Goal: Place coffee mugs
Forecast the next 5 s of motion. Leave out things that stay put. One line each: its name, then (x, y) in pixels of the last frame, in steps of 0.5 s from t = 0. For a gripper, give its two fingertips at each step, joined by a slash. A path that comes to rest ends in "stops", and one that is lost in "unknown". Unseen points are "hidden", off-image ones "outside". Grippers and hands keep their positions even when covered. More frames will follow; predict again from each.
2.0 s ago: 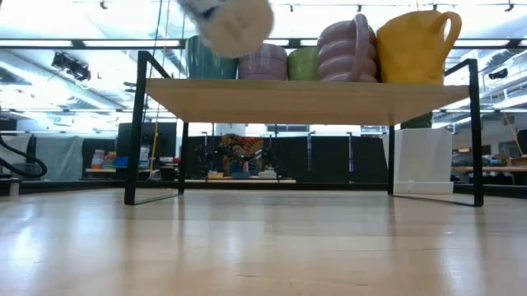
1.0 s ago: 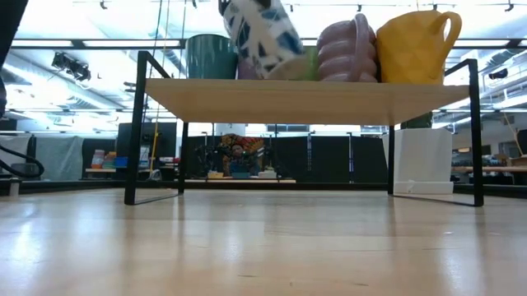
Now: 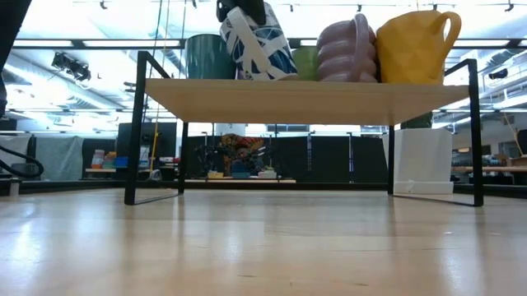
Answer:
blue and white patterned mug: (259, 45) (264, 46) (271, 48) (277, 49) (277, 49) (277, 49) (277, 49) (278, 49) stops
robot's left gripper: (260, 29)/(261, 27) (263, 33)/(266, 26) (277, 27)/(282, 16) (288, 25)/(294, 15) (308, 0)/outside outside outside (247, 23)/(249, 18) (259, 36)/(263, 32) outside outside

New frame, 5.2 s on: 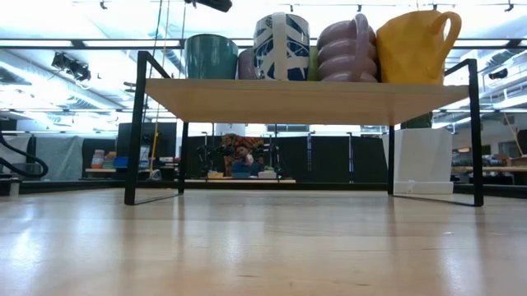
light blue faceted mug: hidden hidden hidden hidden (525, 144) (493, 132) (455, 115) (415, 89) (446, 101) (441, 105) (443, 123)
robot's left gripper: (229, 9)/(223, 1) (207, 3)/outside (216, 7)/(205, 3) (222, 12)/(213, 9) outside outside outside outside outside (223, 5)/outside outside
robot's right gripper: outside outside outside outside outside outside outside/(524, 69) (474, 2)/(460, 12) outside/(507, 40) outside/(510, 51) outside/(498, 56)

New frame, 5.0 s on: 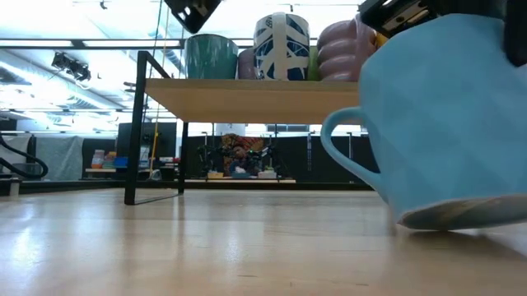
light blue faceted mug: (443, 123) (434, 136) (424, 148) (422, 148) (421, 148) (419, 148) (414, 148) (409, 147) (388, 145) (362, 142) (359, 142)
robot's left gripper: outside outside (263, 8)/outside (248, 16)/outside (237, 26)/(211, 1) (229, 39)/(202, 18) (242, 47)/(222, 30) (252, 47)/(236, 29) (256, 37)/(241, 17) (254, 33)/(236, 6) (273, 88)/(262, 76)
robot's right gripper: outside/(498, 56) outside/(504, 118) (501, 107)/(447, 110) (525, 25)/(431, 48) (509, 10)/(441, 25) outside/(477, 39) outside outside/(475, 137) (484, 122)/(430, 133) (449, 106)/(401, 122) (453, 84)/(400, 107)

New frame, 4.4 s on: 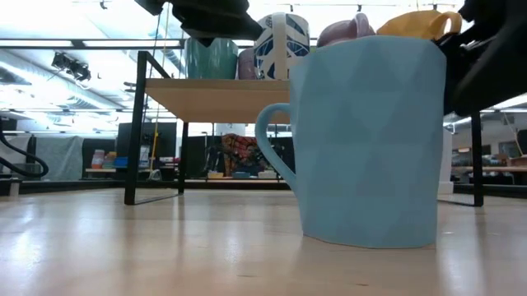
light blue faceted mug: (363, 142) (359, 142) (356, 141) (360, 138) (360, 137) (361, 136) (350, 136) (337, 136) (323, 136) (286, 88) (234, 31)
robot's left gripper: (258, 35)/(242, 12) (270, 79)/(261, 66) (274, 99)/(260, 89) (275, 109)/(256, 96) (264, 109)/(245, 89) (276, 132)/(266, 116) (275, 140)/(266, 126) (266, 138)/(264, 132) (244, 132)/(241, 127) (229, 91)/(227, 85) (178, 10)/(175, 1)
robot's right gripper: (449, 102)/(401, 119) (454, 85)/(401, 108) (456, 90)/(401, 109) (464, 102)/(407, 117) (467, 41)/(416, 71) (485, 1)/(425, 44) (492, 1)/(430, 45) (519, 4)/(444, 49) (502, 5)/(434, 47) (502, 4)/(433, 46) outside

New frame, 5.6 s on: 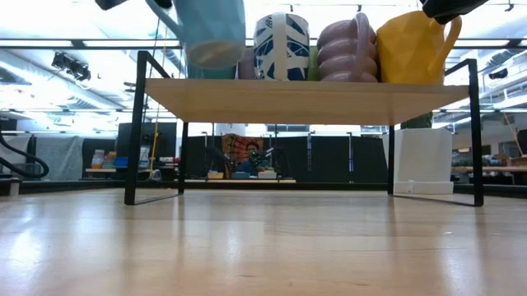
light blue faceted mug: (207, 25) (205, 48) (203, 47) (202, 47) (202, 47) (202, 47) (202, 47) (202, 47) (206, 45) (211, 44) (215, 44)
robot's left gripper: (171, 5)/outside (177, 44)/(179, 41) (170, 48)/(173, 41) (168, 48)/(173, 32) (153, 39)/(153, 21) (132, 34)/(124, 16) (138, 39)/(132, 25) (155, 39)/(153, 28) (167, 27)/(163, 11) (185, 25)/(181, 8) (199, 17)/outside
robot's right gripper: outside/(430, 0) outside outside outside outside outside outside/(440, 1) outside outside outside outside

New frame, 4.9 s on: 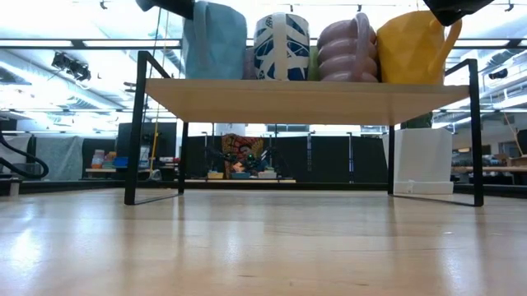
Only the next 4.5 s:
light blue faceted mug: (214, 44) (217, 44) (219, 46) (220, 47) stops
robot's left gripper: (197, 19)/outside (205, 23)/(206, 7) (207, 32)/(208, 19) (201, 20)/outside (214, 23)/outside (219, 32)/(217, 15) (218, 17)/(213, 1) outside outside (138, 1)/outside

